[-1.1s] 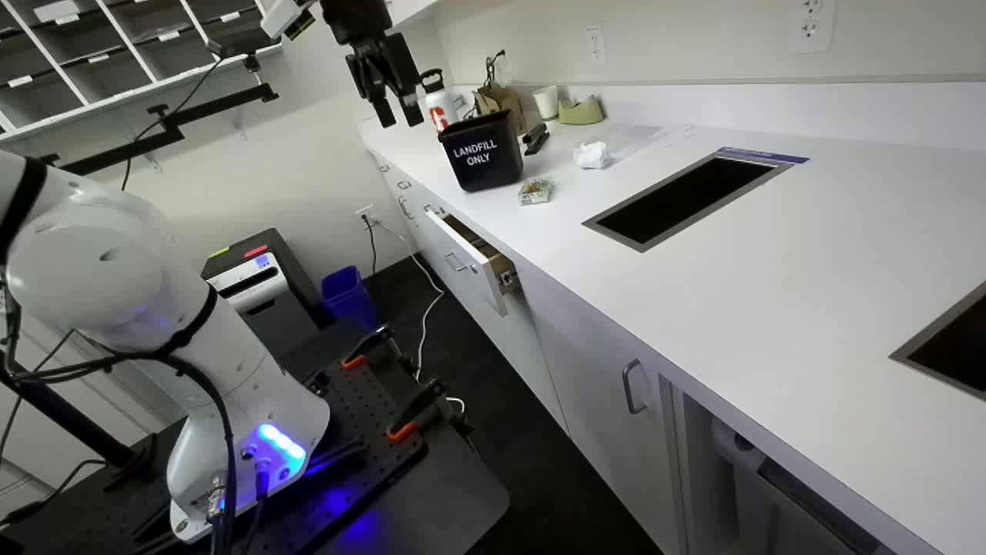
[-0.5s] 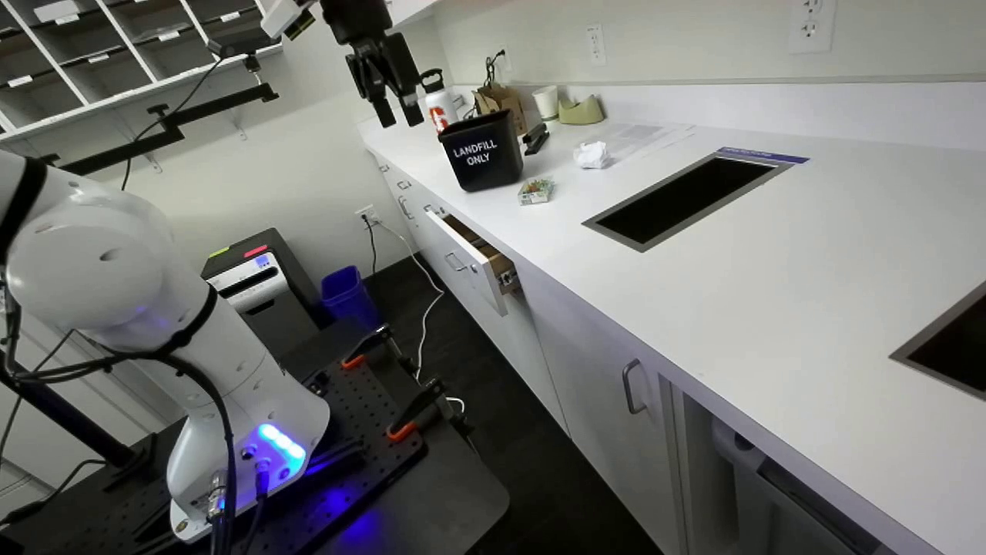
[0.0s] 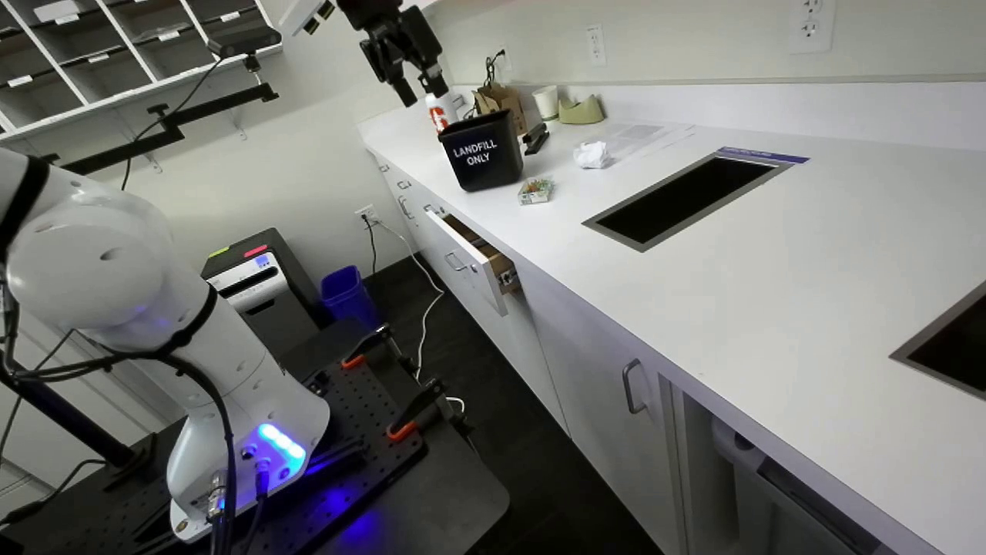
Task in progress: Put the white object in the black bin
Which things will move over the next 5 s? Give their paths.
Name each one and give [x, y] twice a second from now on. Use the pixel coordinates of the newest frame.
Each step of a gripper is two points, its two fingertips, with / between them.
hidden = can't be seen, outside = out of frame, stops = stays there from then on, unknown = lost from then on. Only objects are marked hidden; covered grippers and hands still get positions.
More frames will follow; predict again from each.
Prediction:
crumpled white paper: [592, 156] [592, 156] [592, 156] [592, 156] [592, 156] [592, 156] [592, 156] [594, 154] [582, 135] [567, 111] [552, 86]
gripper: [444, 94]/[415, 104] [514, 70]/[479, 85] [548, 90]/[512, 102] [563, 91]/[526, 102] [590, 103]/[554, 112] [607, 132]/[572, 139] [611, 146]/[578, 151] [606, 153]/[592, 154] [602, 151]/[601, 152] [592, 120]/[591, 120] [562, 79]/[561, 79]

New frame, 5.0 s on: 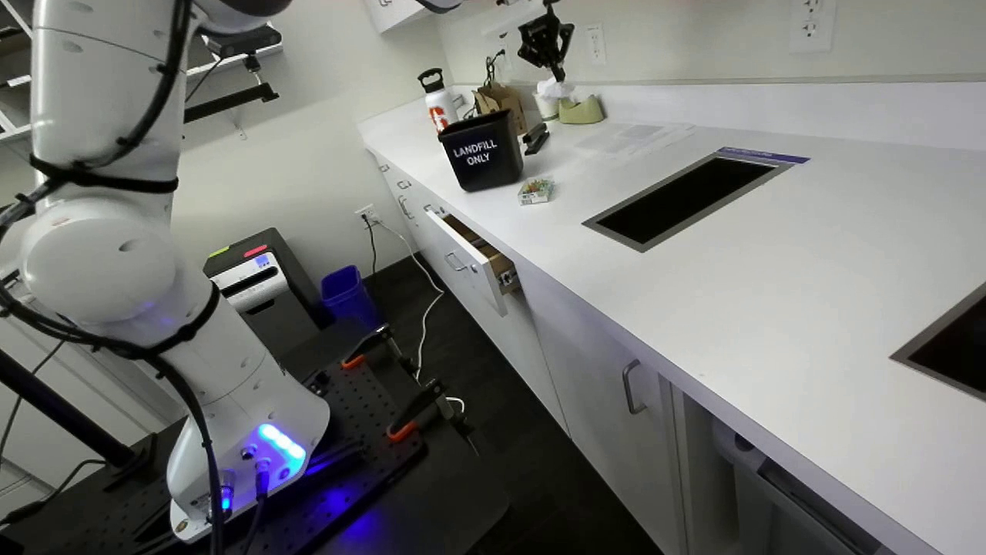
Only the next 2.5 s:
crumpled white paper: [552, 86] [516, 92] [481, 98] [455, 105] [465, 111] [473, 116]
gripper: [562, 79]/[561, 79] [496, 68]/[496, 68] [454, 85]/[453, 85] [467, 87]/[467, 87] [487, 95]/[486, 95] [489, 96]/[478, 103]

